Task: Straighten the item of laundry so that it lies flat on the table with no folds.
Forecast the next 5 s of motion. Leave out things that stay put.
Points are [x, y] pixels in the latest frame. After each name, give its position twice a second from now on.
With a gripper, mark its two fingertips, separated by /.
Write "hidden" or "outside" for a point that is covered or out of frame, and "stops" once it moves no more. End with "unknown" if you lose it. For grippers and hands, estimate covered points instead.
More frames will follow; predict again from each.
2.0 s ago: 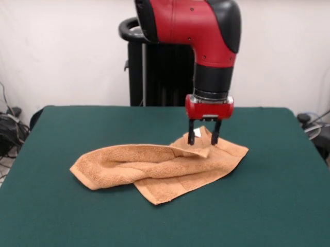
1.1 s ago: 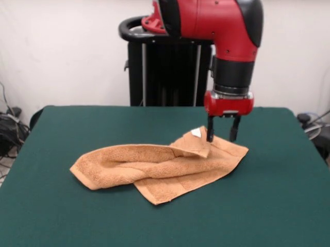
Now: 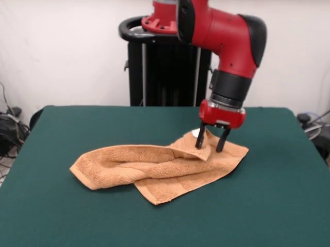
orange towel: [162, 165] [162, 165] [162, 165] [162, 165] [163, 160] [163, 147] [160, 143] [154, 139] [151, 140] stops
gripper: [216, 150]/[202, 148] [203, 147]/[189, 143] [197, 142]/[183, 137] [182, 141]/[182, 141] [183, 133]/[183, 133] [170, 89]/[170, 89] [167, 89]/[167, 89] [153, 94]/[153, 94] [153, 101]/[153, 101] [150, 110]/[150, 110] [151, 110]/[151, 110]

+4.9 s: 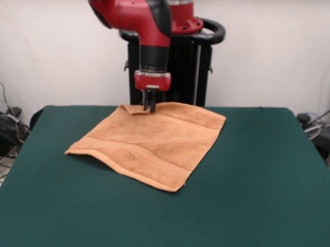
gripper: [151, 110]/[151, 110] [146, 111]/[146, 111] [144, 120]/[131, 117] [155, 106]/[142, 105] [182, 76]/[169, 75] [190, 75]/[177, 73] [192, 84]/[177, 82] [190, 97]/[175, 95] [184, 129]/[166, 127] [178, 166]/[159, 164] [178, 166]/[161, 165]

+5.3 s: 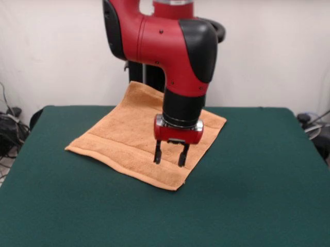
orange towel: [150, 136] [150, 136] [150, 137] [159, 143] [181, 155] [199, 165] [200, 167] stops
gripper: [178, 164]/[162, 162] [175, 174]/[159, 173] [169, 175]/[169, 175] [191, 176]/[191, 176] [233, 185]/[233, 185] [264, 195]/[264, 195] [260, 194]/[242, 194] [248, 168]/[228, 166] [219, 170]/[198, 167] [198, 197]/[179, 196] [161, 194]/[143, 192]

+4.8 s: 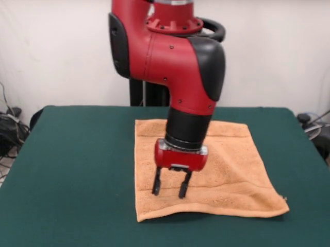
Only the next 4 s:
gripper: [179, 197]/[161, 195] [134, 190]/[116, 188] [140, 189]/[123, 187] [162, 172]/[144, 171] [170, 181]/[153, 180] [173, 193]/[156, 192] [171, 192]/[155, 191] [158, 191]/[141, 189] [123, 185]/[106, 182]

